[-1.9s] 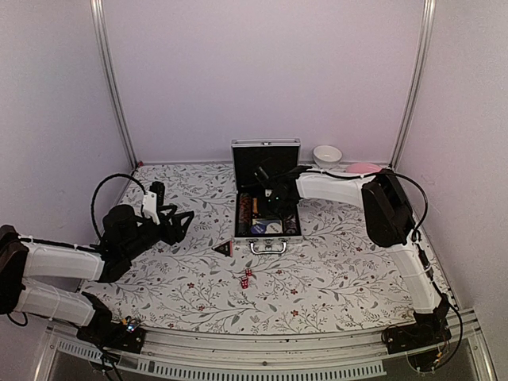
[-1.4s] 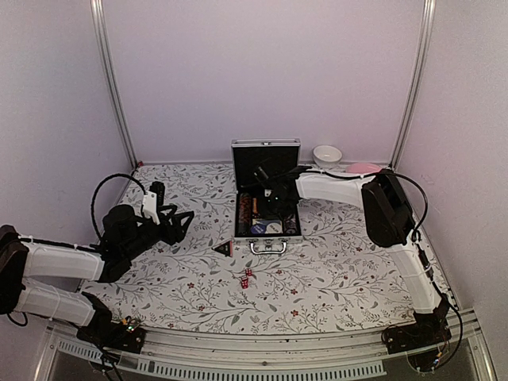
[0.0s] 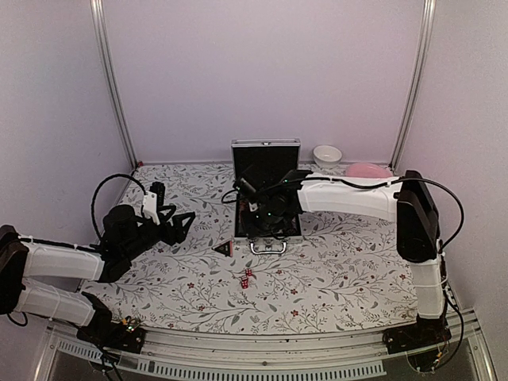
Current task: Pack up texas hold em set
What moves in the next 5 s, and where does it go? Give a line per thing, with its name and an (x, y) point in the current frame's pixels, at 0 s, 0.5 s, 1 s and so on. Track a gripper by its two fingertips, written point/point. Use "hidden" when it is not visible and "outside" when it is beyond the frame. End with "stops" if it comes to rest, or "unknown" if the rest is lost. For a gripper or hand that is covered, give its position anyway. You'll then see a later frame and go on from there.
red die: (248, 272) (248, 272) (248, 272) (248, 272) (250, 267) hidden hidden hidden (276, 211) hidden hidden
robot's right gripper: (248, 231)/(259, 229) (242, 267)/(253, 265) (244, 268)/(252, 266) (246, 269)/(253, 267) (248, 266)/(252, 266) (270, 215)/(273, 215) (279, 199)/(283, 199) (276, 204)/(279, 204) (275, 208)/(278, 208) (273, 214)/(276, 214) (271, 215)/(274, 215)

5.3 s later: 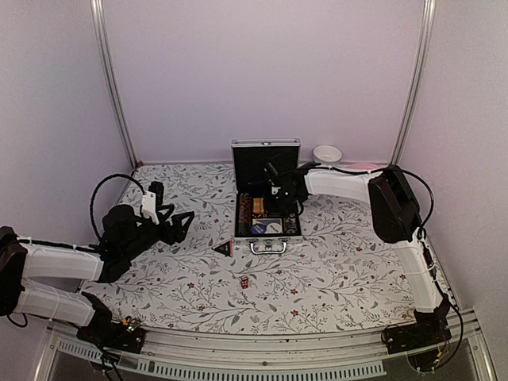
robot's right gripper: (268, 215)/(272, 215) (269, 214)/(272, 214) (268, 214)/(275, 214) (269, 212)/(278, 213) (274, 207)/(279, 207) (275, 208)/(278, 208) (274, 214)/(277, 214) (274, 213)/(278, 213) (272, 195)/(280, 195) (230, 256)/(245, 253) (237, 278)/(251, 274)

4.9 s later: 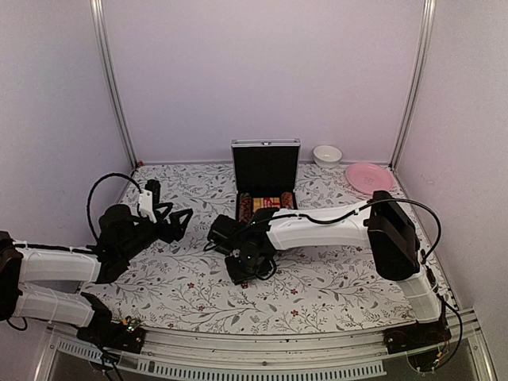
red die: hidden (245, 280) (245, 280) hidden hidden (276, 213) hidden hidden (275, 215) (275, 215) hidden
robot's right gripper: (238, 278)/(252, 274) (239, 276)/(247, 273) (242, 276)/(247, 275) (264, 234)/(269, 233) (281, 204)/(285, 204) (276, 208)/(280, 208) (275, 214)/(279, 213) (274, 214)/(280, 213) (274, 212)/(280, 212) (274, 199)/(281, 199) (239, 255)/(250, 252)

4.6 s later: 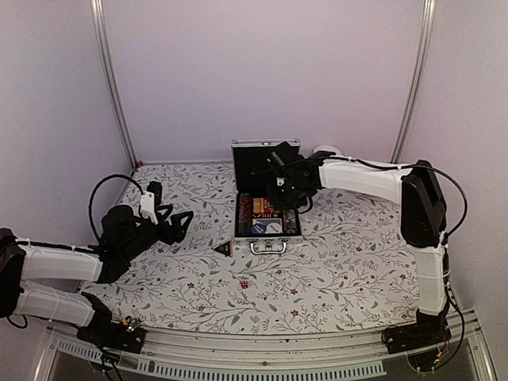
robot's right gripper: (272, 207)/(280, 206) (236, 268)/(246, 265) (241, 278)/(251, 276) (239, 281)/(249, 279) (240, 282)/(247, 280) (242, 283)/(247, 282) (258, 248)/(262, 247) (279, 210)/(283, 209) (278, 210)/(282, 209) (278, 213)/(282, 213) (277, 209)/(282, 208)

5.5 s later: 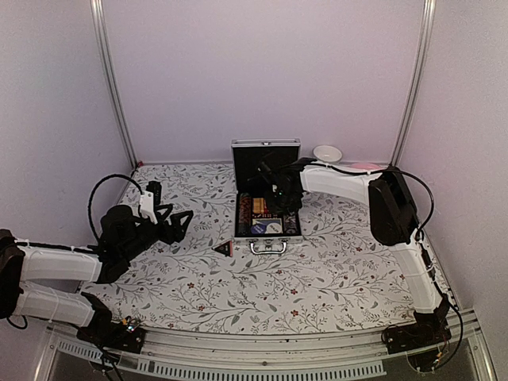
robot's right gripper: (279, 209)/(283, 208) (278, 210)/(282, 210) (277, 211)/(281, 210) (273, 210)/(277, 209) (276, 210)/(281, 209) (277, 211)/(282, 210) (275, 210)/(282, 209) (277, 210)/(283, 209) (278, 209)/(283, 209) (278, 209)/(284, 209) (274, 187)/(283, 187)

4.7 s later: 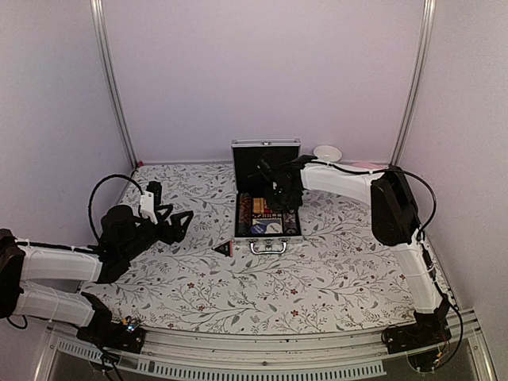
robot's left gripper: (172, 207)/(192, 213) (169, 206)/(190, 212) (183, 229)/(202, 226) (200, 248)/(224, 244) (205, 252)/(231, 251) (209, 248)/(236, 249) (210, 248)/(237, 251) (211, 248)/(234, 251) (212, 248)/(232, 250) (204, 244)/(223, 247) (232, 217)/(251, 220)
robot's right gripper: (278, 205)/(284, 205) (273, 182)/(287, 182) (285, 193)/(303, 192) (315, 189)/(334, 190) (317, 189)/(334, 191) (314, 192)/(332, 194) (313, 194)/(330, 196) (313, 194)/(330, 196) (313, 194)/(330, 197) (313, 195)/(331, 197) (317, 189)/(335, 192)

